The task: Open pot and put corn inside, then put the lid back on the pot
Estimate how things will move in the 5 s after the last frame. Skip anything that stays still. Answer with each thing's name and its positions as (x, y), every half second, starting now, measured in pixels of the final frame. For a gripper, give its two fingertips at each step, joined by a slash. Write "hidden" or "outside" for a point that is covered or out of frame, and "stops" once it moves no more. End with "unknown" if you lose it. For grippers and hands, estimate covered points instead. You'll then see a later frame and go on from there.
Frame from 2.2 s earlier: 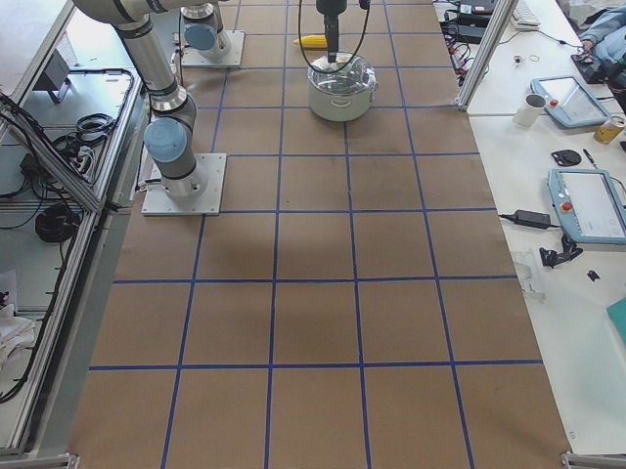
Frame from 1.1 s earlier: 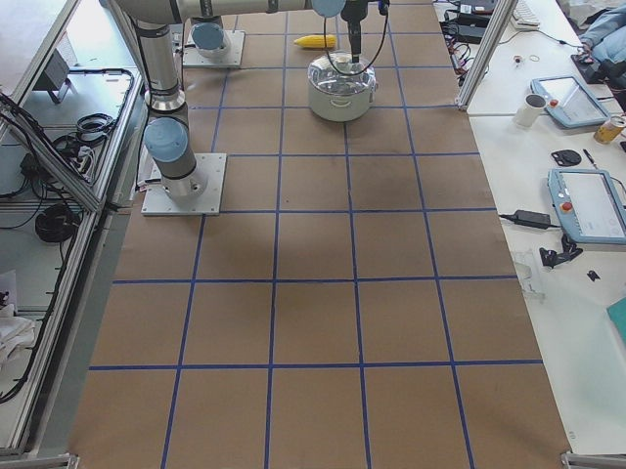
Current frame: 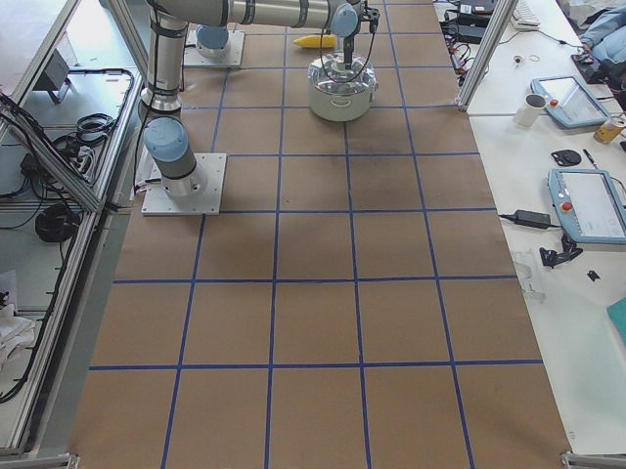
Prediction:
glass pot lid: (341, 73) (341, 73) (341, 72) (345, 71) (345, 88) (342, 115) (338, 130) (338, 132) (338, 133) (338, 132) (337, 120)
yellow corn cob: (315, 41) (315, 41) (315, 38) (315, 27) (326, 20) (342, 19) (343, 49) (341, 61) (340, 71) (341, 80) (341, 84)
right gripper: (348, 69)/(348, 63) (344, 69)/(344, 64) (343, 69)/(343, 64) (349, 66)/(349, 62) (350, 82)/(350, 77) (348, 108)/(348, 102) (346, 123)/(346, 117) (345, 125)/(345, 119) (345, 126)/(345, 120) (345, 125)/(345, 120) (344, 114)/(344, 108)
left gripper: (324, 40)/(324, 34) (323, 42)/(323, 36) (323, 41)/(323, 35) (322, 30)/(322, 24) (332, 22)/(332, 16) (347, 21)/(347, 15) (349, 51)/(349, 45) (348, 64)/(348, 58) (346, 72)/(346, 66) stops

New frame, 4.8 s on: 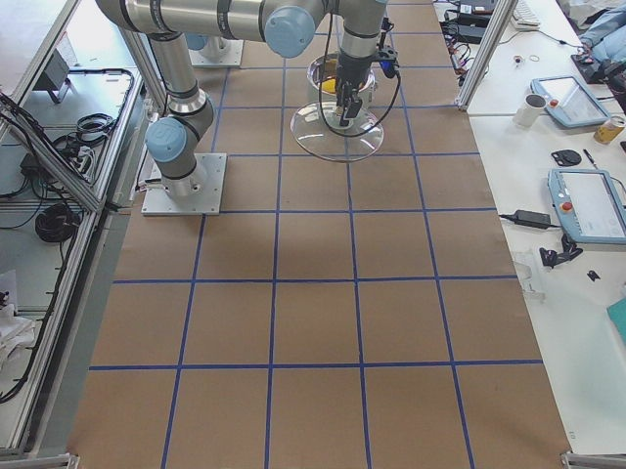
glass pot lid: (337, 132) (337, 107) (338, 87) (338, 75) (338, 64) (339, 64) (340, 66) (340, 68) stops
right gripper: (344, 125)/(344, 119) (343, 102)/(343, 96) (342, 82)/(342, 76) (342, 72)/(342, 66) (341, 61)/(341, 56) (342, 61)/(342, 56) (343, 63)/(343, 58) (343, 65)/(343, 60) (344, 67)/(344, 62) (347, 68)/(347, 62) (351, 68)/(350, 61)

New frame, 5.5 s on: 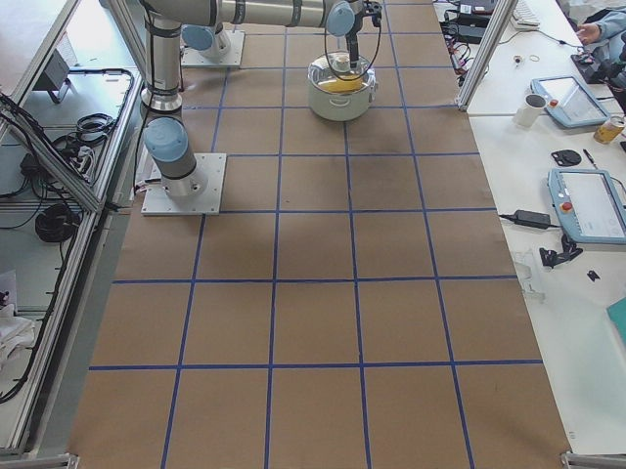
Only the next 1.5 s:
right gripper: (354, 68)/(353, 61) (340, 66)/(340, 59) (332, 64)/(332, 57) (330, 64)/(330, 57)

